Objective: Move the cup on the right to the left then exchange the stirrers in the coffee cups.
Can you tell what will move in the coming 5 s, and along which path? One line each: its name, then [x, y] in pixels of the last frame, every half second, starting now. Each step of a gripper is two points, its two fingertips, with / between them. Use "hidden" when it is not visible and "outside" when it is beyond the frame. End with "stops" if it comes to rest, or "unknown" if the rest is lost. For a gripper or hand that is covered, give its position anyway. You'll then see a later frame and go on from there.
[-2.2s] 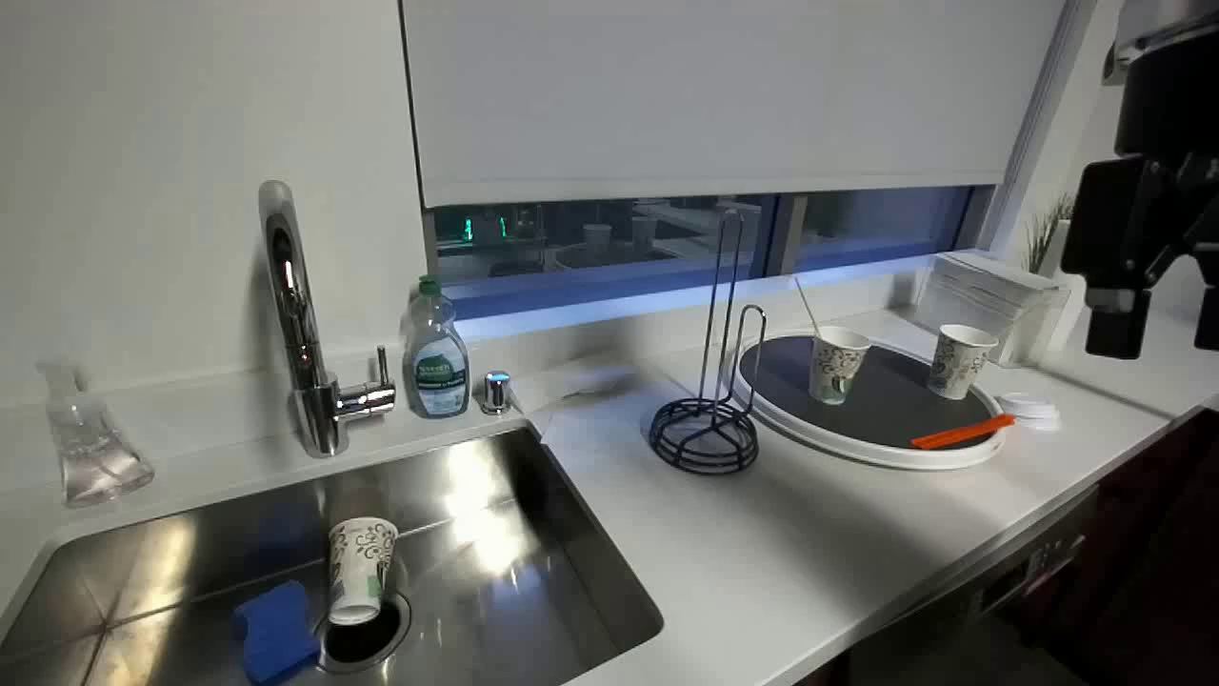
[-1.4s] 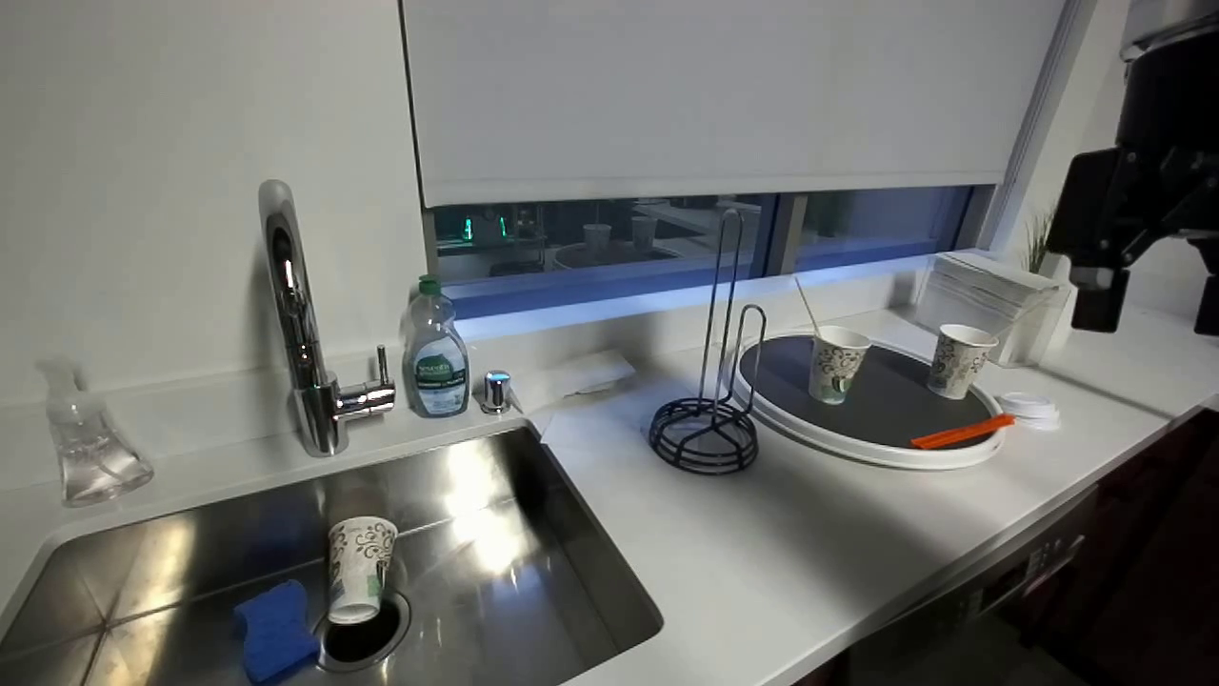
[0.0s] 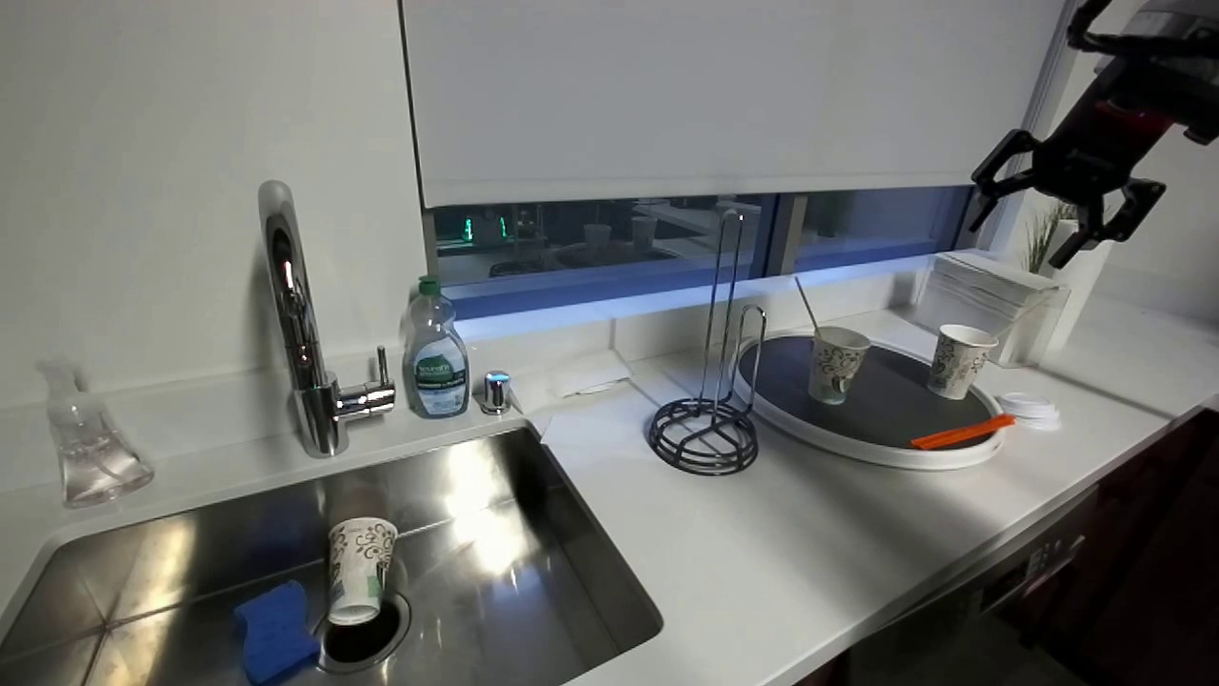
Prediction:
patterned paper cup: [960, 360] [960, 360] [960, 360] [960, 360] [960, 360] [960, 360] [960, 360] [960, 360] [956, 362] [935, 361] [914, 359]
wooden coffee stirrer: [987, 339] [987, 339] [987, 339] [987, 339] [987, 339] [987, 339] [987, 339] [987, 339] [985, 341] [964, 340] [943, 338]
gripper: [1050, 266]/[973, 234] [1024, 273]/[958, 241] [1004, 290]/[945, 264] [1002, 289]/[943, 264] [997, 297]/[941, 279] [977, 307]/[925, 297] [973, 321]/[924, 316] [957, 334]/[931, 332] [945, 338]/[942, 338] [928, 321]/[926, 321] [895, 321]/[893, 321]

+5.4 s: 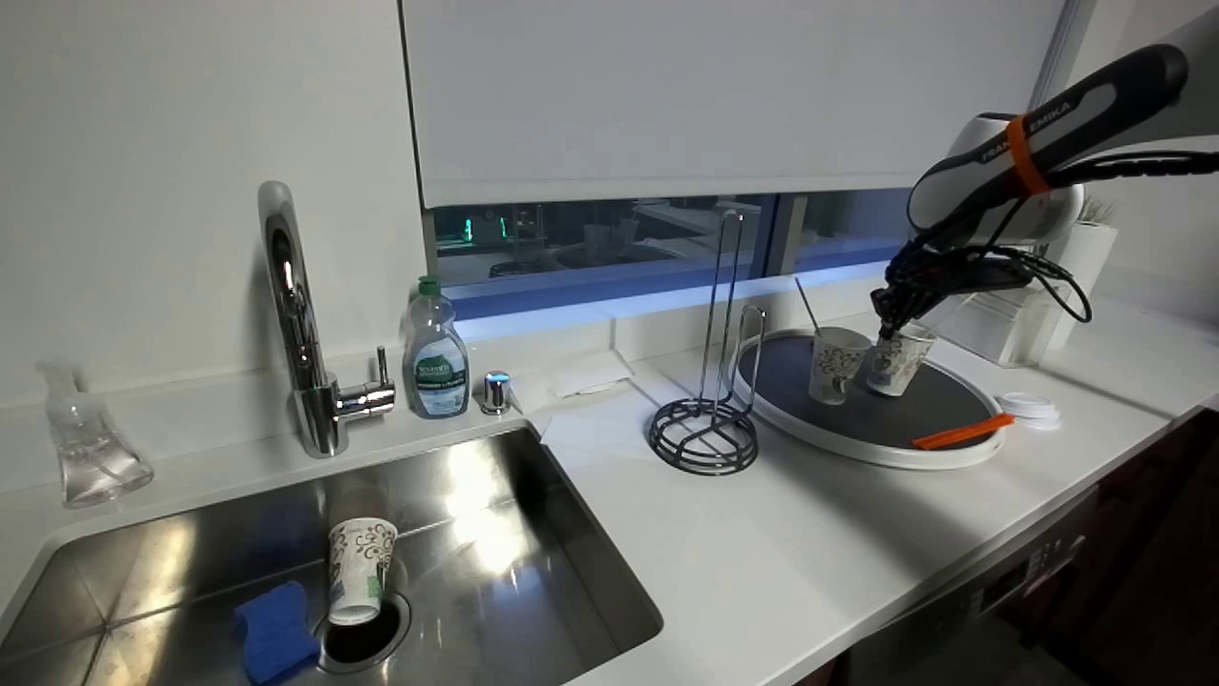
patterned paper cup: [897, 358] [895, 361] [894, 363] [893, 364] [893, 364] [893, 364] [893, 364] [893, 364] [900, 366] [934, 379] [922, 372]
gripper: [887, 336]/[886, 336] [892, 340]/[881, 342] [907, 333]/[874, 338] [920, 311]/[878, 318] [947, 280]/[900, 283] [1008, 260]/[954, 257] [1003, 283]/[949, 272] [984, 303]/[935, 289] [963, 307]/[945, 302] [954, 301]/[951, 300] [954, 294]/[950, 293]

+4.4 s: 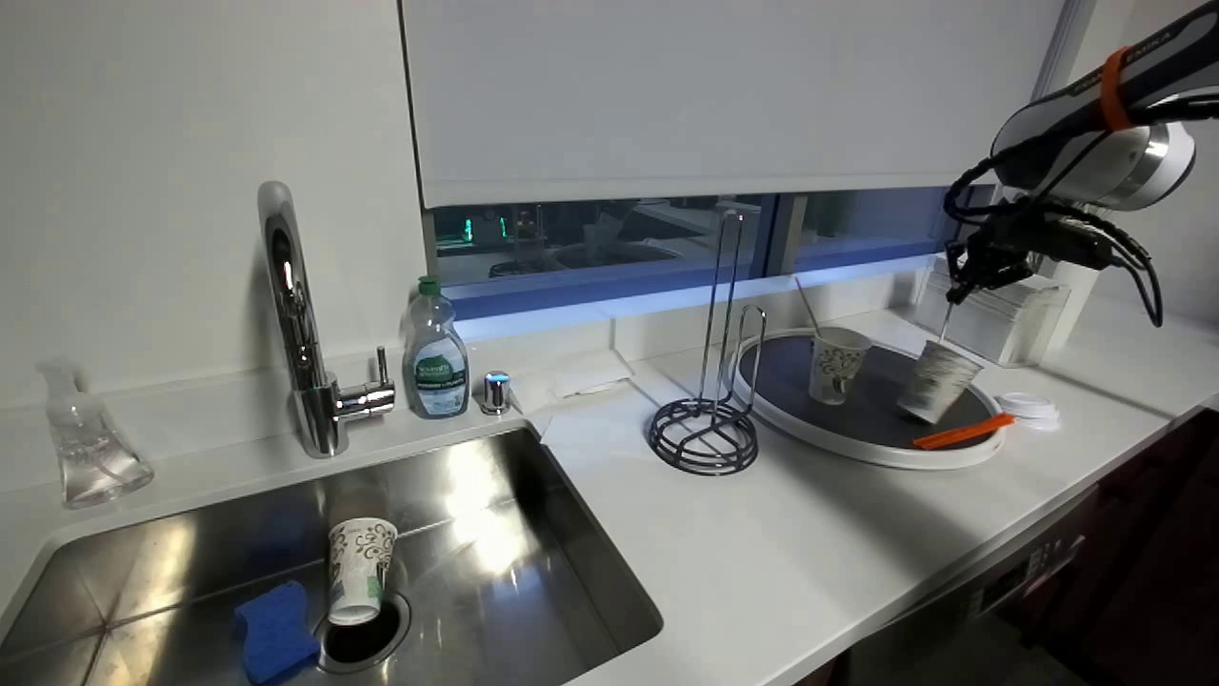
patterned paper cup: [937, 381] [923, 372] [923, 372] [919, 370] [912, 372] [943, 384] [929, 387] stops
wooden coffee stirrer: [937, 349] [937, 345] [933, 338] [926, 334] [929, 335] [953, 337] [958, 337] [962, 323] [969, 278] [946, 235] [899, 249]
gripper: [955, 301]/[951, 300] [954, 297]/[950, 296] [952, 285]/[949, 284] [944, 277]/[941, 276] [945, 280]/[941, 279] [966, 276]/[962, 276] [970, 279]/[967, 278] [974, 267]/[970, 267] [994, 214]/[990, 213] [979, 168]/[975, 167] [923, 189]/[920, 188]

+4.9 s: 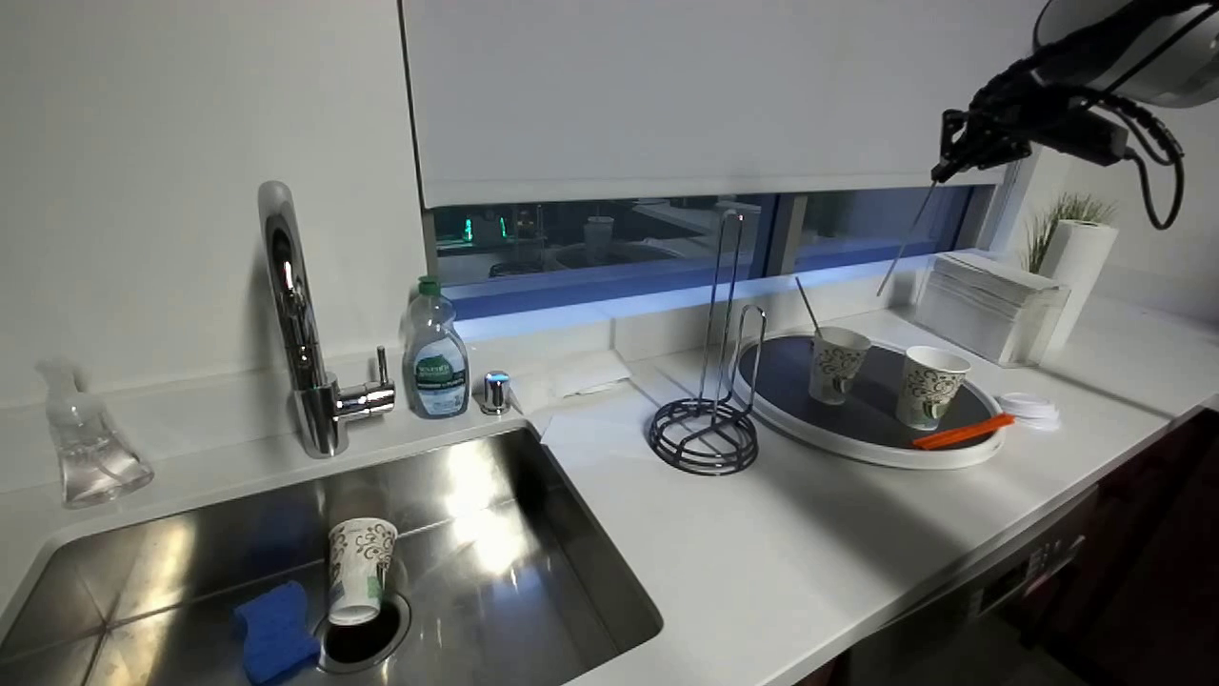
patterned paper cup: [836, 364] [836, 364] [836, 364] [836, 364] [836, 364] [836, 364] [836, 364] [835, 364] [823, 361] [811, 358] [803, 356]
wooden coffee stirrer: [907, 238] [876, 279] [861, 312] [843, 332] [842, 333] [842, 333] [842, 333] [841, 334] [824, 338] [808, 342] [788, 350]
gripper: [937, 180]/[934, 179] [901, 220]/[898, 219] [880, 249]/[876, 249] [887, 257]/[856, 253] [893, 254]/[844, 249] [860, 268]/[815, 268] [835, 286]/[794, 287] [814, 292]/[787, 294] [797, 293]/[794, 293] [793, 278]/[791, 278] [792, 270]/[789, 270]

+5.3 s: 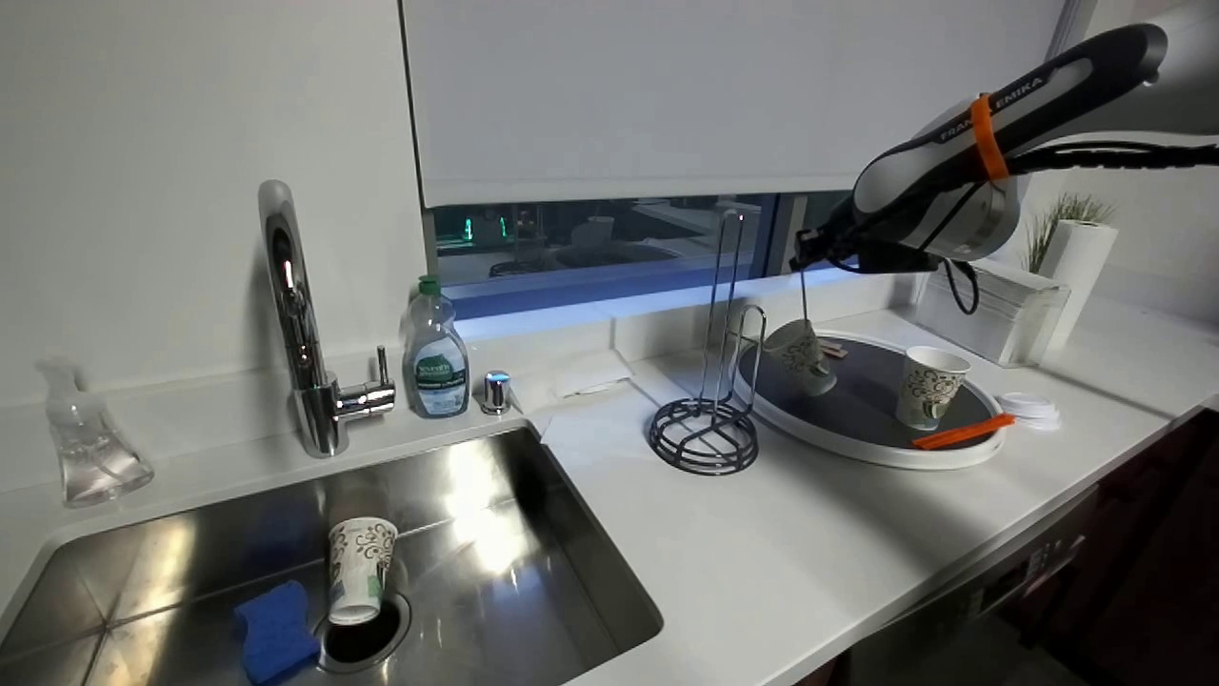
patterned paper cup: [802, 356] [825, 362] [836, 364] stops
wooden coffee stirrer: [775, 356] [810, 346] [825, 343] stops
wooden coffee stirrer: [806, 320] [832, 321] [845, 318] [847, 285] [864, 235] [900, 226] [931, 251] [946, 279] [951, 303] [947, 311] [945, 329]
gripper: [796, 267]/[793, 267] [825, 268]/[823, 268] [835, 270]/[832, 270] [844, 235]/[841, 234] [872, 171]/[869, 170] [915, 165]/[912, 164] [931, 198]/[928, 197] [948, 221]/[945, 220] [952, 241]/[949, 241] [954, 244]/[951, 243] [968, 259]/[956, 257]

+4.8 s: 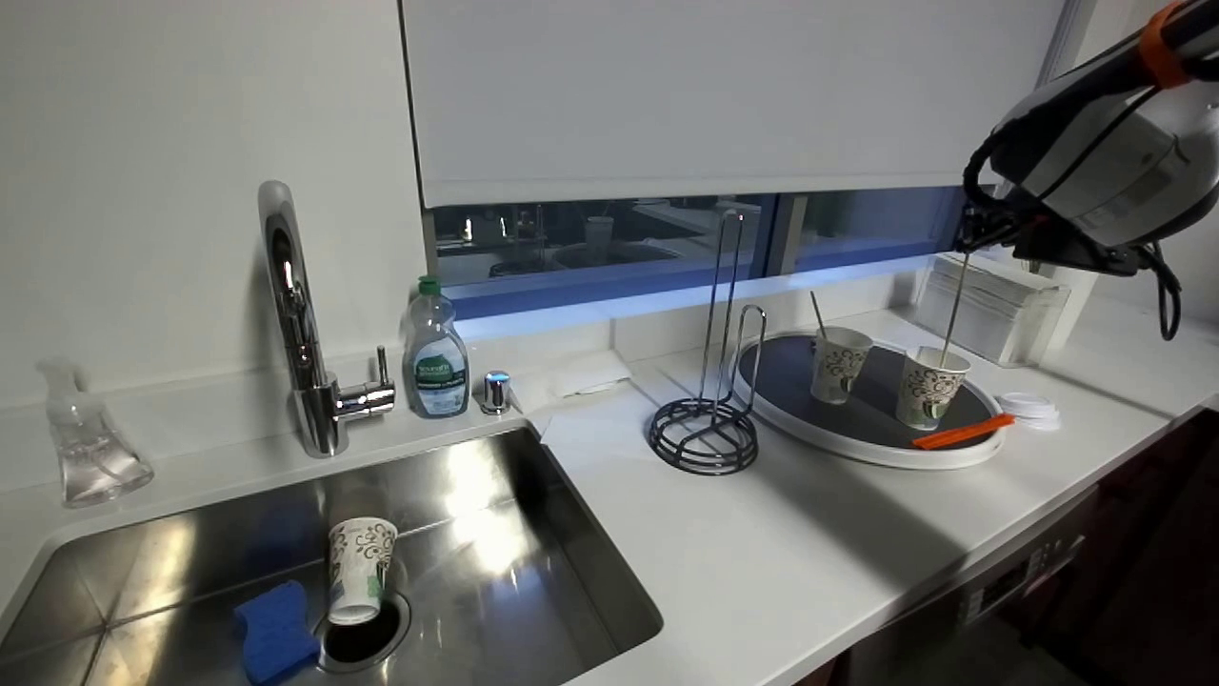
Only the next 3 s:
wooden coffee stirrer: [954, 313] [933, 351] [928, 353] [919, 351] [910, 350] stops
gripper: [961, 251]/[958, 250] [982, 262]/[951, 257] [994, 258]/[939, 249] [989, 265]/[936, 256] [991, 264]/[940, 255] [1009, 262]/[958, 258] [1006, 272]/[958, 268]

